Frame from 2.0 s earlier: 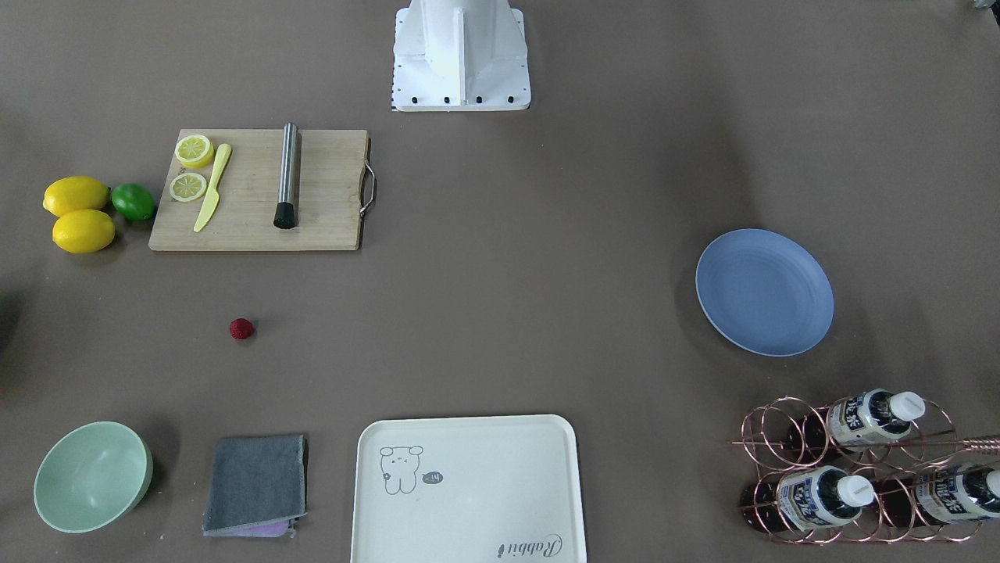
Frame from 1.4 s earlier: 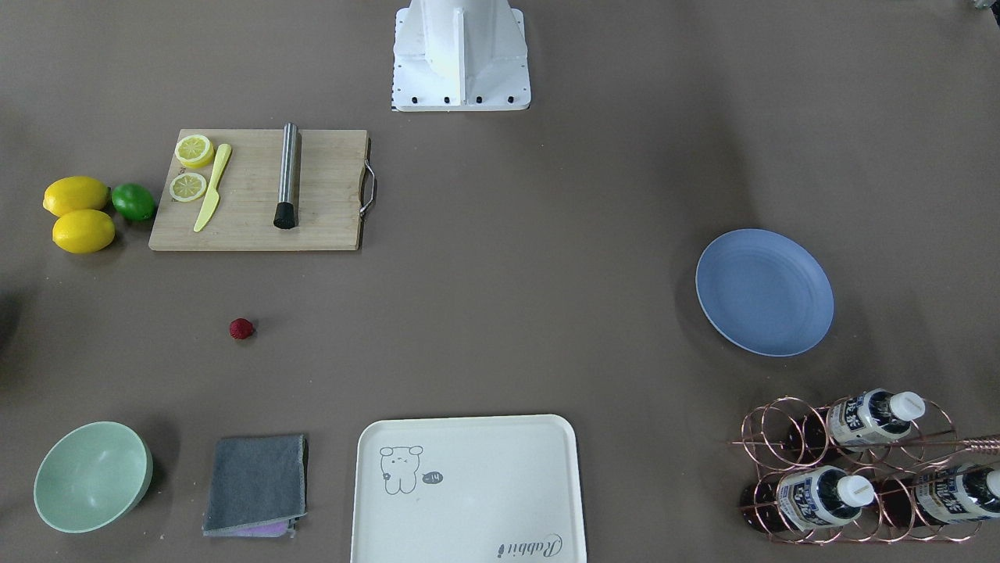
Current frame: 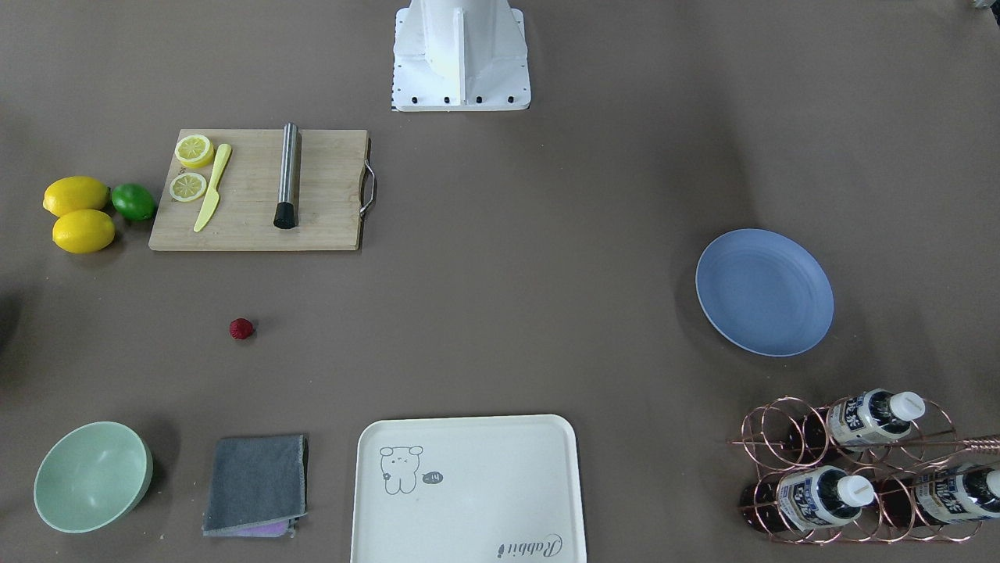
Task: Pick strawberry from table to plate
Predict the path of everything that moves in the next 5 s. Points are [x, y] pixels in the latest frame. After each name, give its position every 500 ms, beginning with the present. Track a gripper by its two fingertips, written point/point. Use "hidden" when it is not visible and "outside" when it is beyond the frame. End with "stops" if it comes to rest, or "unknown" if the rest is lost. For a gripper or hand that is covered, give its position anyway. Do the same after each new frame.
blue plate: [764, 292] [764, 292] [764, 292] [764, 292] [764, 292] [764, 292] [764, 292] [754, 292] [687, 296] [596, 301] [504, 307]
robot's left gripper: outside outside outside outside/[957, 247] [908, 284]/[862, 277] [869, 300]/[826, 294] [841, 299]/[806, 294] [814, 298]/[804, 296] [790, 298]/[788, 297] [686, 311]/[684, 311] [566, 305]/[564, 304]
robot's right gripper: outside outside outside outside [24, 287]/outside [45, 281]/outside stops

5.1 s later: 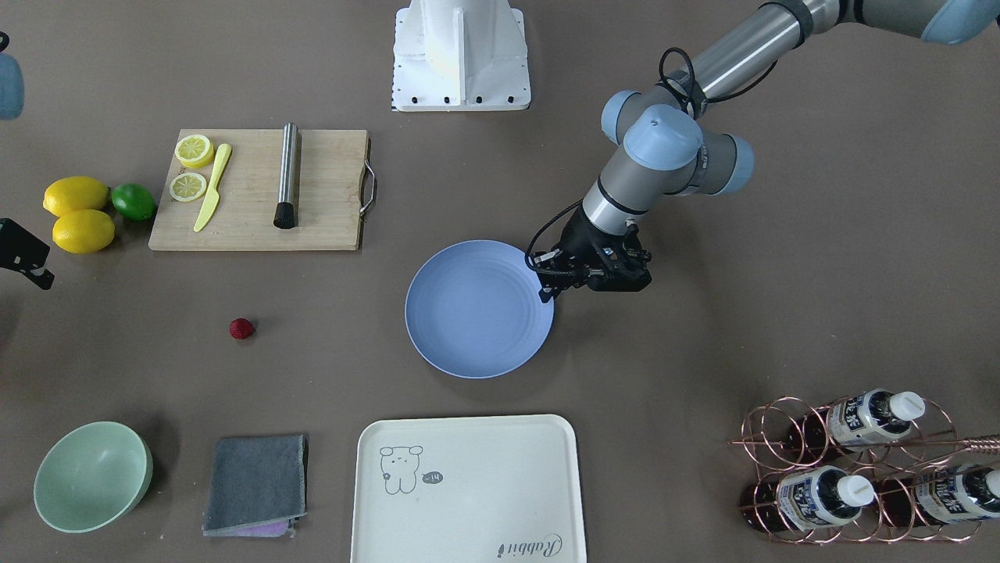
red strawberry: [241, 328] [241, 328] [241, 328] [241, 328] [241, 328] [241, 328] [246, 328] [251, 328] [308, 324] [356, 314] [404, 303]
robot's left gripper: [551, 300]/[548, 300] [531, 290]/[529, 290] [604, 289]/[570, 286] [797, 277]/[743, 267] [957, 265]/[902, 250] [992, 258]/[937, 243] [998, 258]/[944, 244] outside/[955, 246] outside outside outside
robot's right gripper: [47, 284]/outside [55, 284]/outside [109, 288]/[41, 297] [186, 308]/[125, 312] [234, 315]/[181, 317] [259, 327]/[209, 329] [263, 329]/[220, 331] [265, 330]/[245, 330] [318, 329]/[298, 328] [407, 304]/[387, 304] [457, 300]/[437, 299]

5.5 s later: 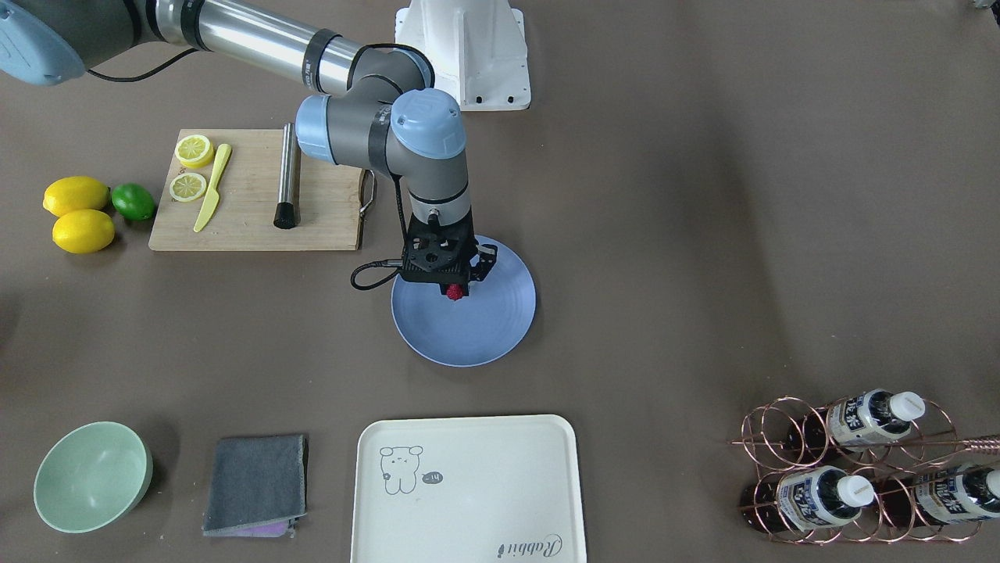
robot's right gripper: [465, 295]/[446, 294] [465, 295]/[447, 294] [467, 296]/[448, 295] [478, 295]/[442, 293] [479, 310]/[420, 308] [337, 364]/[269, 365] [68, 376]/outside outside outside outside outside

